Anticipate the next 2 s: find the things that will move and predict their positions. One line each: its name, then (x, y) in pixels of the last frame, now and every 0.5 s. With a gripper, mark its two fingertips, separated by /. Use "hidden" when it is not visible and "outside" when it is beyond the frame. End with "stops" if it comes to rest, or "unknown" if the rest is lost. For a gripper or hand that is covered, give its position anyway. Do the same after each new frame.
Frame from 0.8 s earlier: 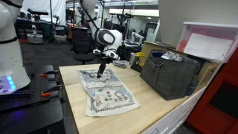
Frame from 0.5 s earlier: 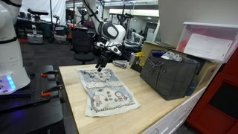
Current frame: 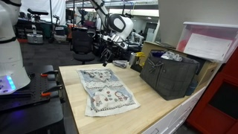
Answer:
gripper: (104, 66)/(101, 62) (104, 67)/(100, 62) (110, 57)/(105, 53) (117, 43)/(112, 41) (121, 35)/(116, 33)

